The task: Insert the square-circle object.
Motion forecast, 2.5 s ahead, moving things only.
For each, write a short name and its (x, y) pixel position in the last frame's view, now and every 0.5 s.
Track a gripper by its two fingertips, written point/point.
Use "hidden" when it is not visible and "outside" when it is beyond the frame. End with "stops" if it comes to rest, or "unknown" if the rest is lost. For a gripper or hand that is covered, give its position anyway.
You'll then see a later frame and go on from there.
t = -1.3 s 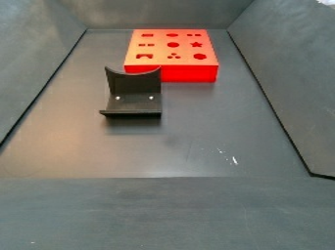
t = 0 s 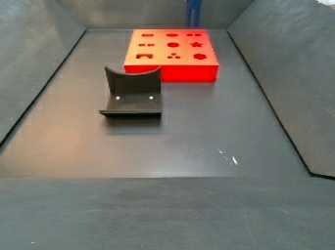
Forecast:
blue two-pronged square-circle peg: (194, 8) (196, 14) (197, 16) (195, 18) (195, 25) (196, 29)
robot gripper: (186, 1)/(203, 1) (188, 7)/(205, 6) (189, 10)/(206, 9) (187, 13)/(204, 11) (187, 21)/(204, 19) (188, 25)/(204, 23)

